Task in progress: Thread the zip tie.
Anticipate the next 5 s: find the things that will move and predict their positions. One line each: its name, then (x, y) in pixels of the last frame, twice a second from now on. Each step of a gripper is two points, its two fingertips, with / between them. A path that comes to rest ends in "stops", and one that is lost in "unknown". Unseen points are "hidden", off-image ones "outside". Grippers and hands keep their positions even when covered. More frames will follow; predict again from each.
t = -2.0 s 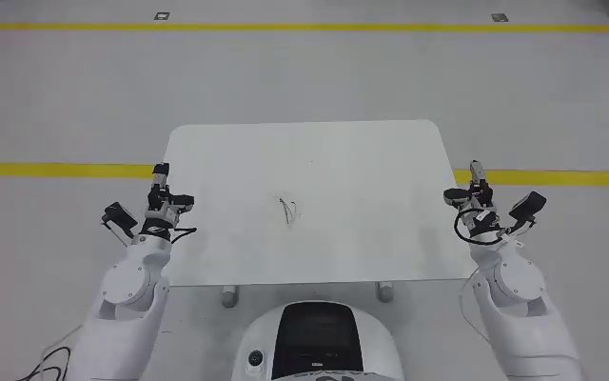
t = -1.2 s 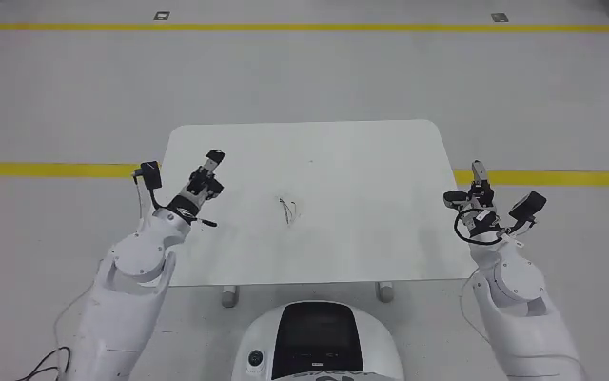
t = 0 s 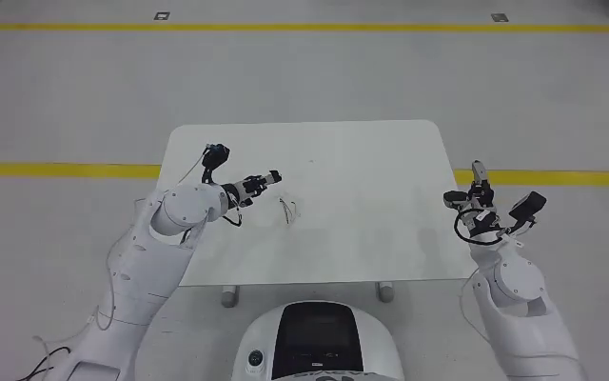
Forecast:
robot's left gripper: (245, 194)/(280, 175) (245, 194)/(280, 175) (258, 207)/(300, 197) (253, 202)/(298, 202) (260, 197)/(306, 202) (257, 192)/(304, 201) (261, 195)/(308, 201) (264, 196)/(310, 201) (265, 197)/(308, 203) (285, 203)/(287, 203) (283, 211)/(284, 211)

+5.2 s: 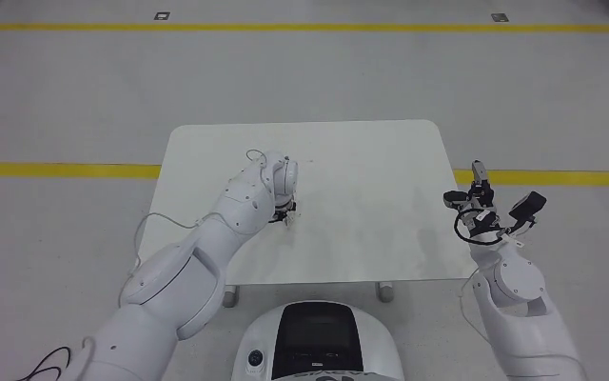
robot's left gripper: (282, 213)/(283, 213) (281, 221)/(282, 221) (273, 217)/(287, 218) (273, 217)/(288, 218) (279, 218)/(280, 218) (280, 209)/(281, 210) (282, 201)/(282, 201) (279, 203)/(279, 203) (282, 200)/(282, 200) (271, 204)/(285, 206) (274, 204)/(283, 205)

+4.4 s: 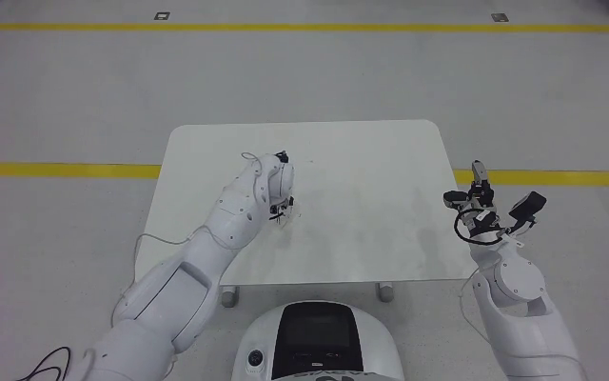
dark zip tie: (285, 208) (285, 208) (285, 208) hidden hidden (285, 202) (283, 200) (282, 197) (276, 188) (253, 150) (251, 141)
robot's left gripper: (277, 204)/(281, 205) (273, 205)/(282, 206) (276, 208)/(290, 208) (279, 211)/(286, 211) (281, 209)/(282, 209) (284, 200)/(284, 200) (279, 203)/(280, 203) (284, 201)/(284, 201) (276, 188)/(276, 188) (254, 153)/(254, 153) (254, 144)/(254, 143)

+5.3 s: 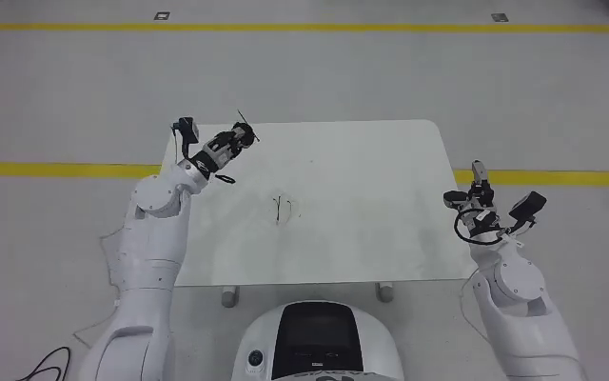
dark zip tie: (248, 126) (251, 121) (256, 124) (261, 122) (265, 135) (270, 154) (272, 162) (273, 166) stops
robot's left gripper: (250, 128)/(250, 127) (252, 123)/(252, 122) (257, 125)/(256, 124) (264, 122)/(264, 122) (266, 135)/(266, 135) (271, 158)/(271, 158) (273, 161)/(273, 161) (273, 171)/(273, 171) stops
robot's right gripper: (478, 159)/(450, 192) (478, 159)/(450, 192) (440, 147)/(417, 174) (365, 156)/(357, 175) (343, 169)/(344, 184) (305, 181)/(312, 193) (301, 182)/(308, 192) (282, 179)/(291, 190) (280, 177)/(290, 189) (278, 178)/(280, 180) (279, 179)/(281, 181)

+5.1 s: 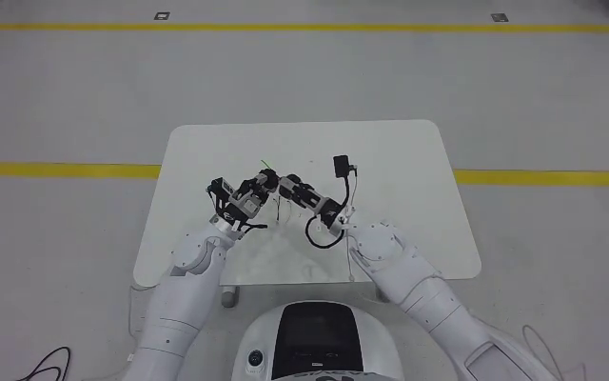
dark zip tie: (273, 170) (275, 171) (286, 174) (290, 175) (284, 184) (278, 193) (273, 201) (275, 198) (275, 203) (272, 211) (264, 212)
robot's left gripper: (273, 171)/(273, 171) (273, 171)/(273, 171) (279, 184)/(263, 161) (279, 192)/(257, 160) (274, 213)/(251, 177) (267, 214)/(245, 177) (277, 221)/(257, 183) (279, 222)/(263, 186) (280, 222)/(264, 186) (272, 226)/(259, 190) (269, 227)/(260, 190)
robot's right gripper: (278, 178)/(281, 181) (280, 177)/(280, 178) (289, 175)/(289, 175) (295, 175)/(295, 176) (295, 187)/(295, 187) (296, 197)/(296, 198) (291, 199)/(290, 200) (290, 197)/(290, 197) (289, 198)/(289, 199) (284, 210)/(284, 210) (281, 208)/(280, 209)

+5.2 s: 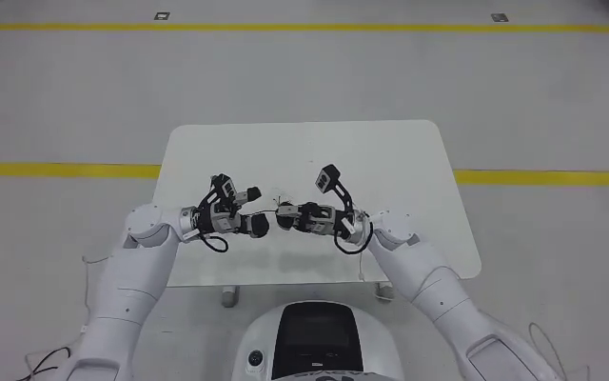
dark zip tie: (261, 212) (256, 217) (257, 219) (260, 221) (260, 223) (259, 223) (253, 222) (245, 216) (236, 208) (229, 193) (227, 172)
robot's left gripper: (268, 227)/(257, 191) (268, 223)/(262, 200) (270, 219)/(267, 207) (272, 219)/(270, 213) (272, 219)/(271, 216) (272, 220)/(272, 219) (266, 217)/(266, 217) (264, 215)/(264, 215) (243, 192)/(243, 191) (238, 180)/(238, 180) (238, 161)/(238, 160)
robot's right gripper: (275, 211)/(275, 211) (267, 219)/(267, 220) (271, 218)/(271, 218) (272, 220)/(272, 221) (272, 221)/(272, 221) (270, 223)/(271, 224) (286, 201)/(284, 226) stops

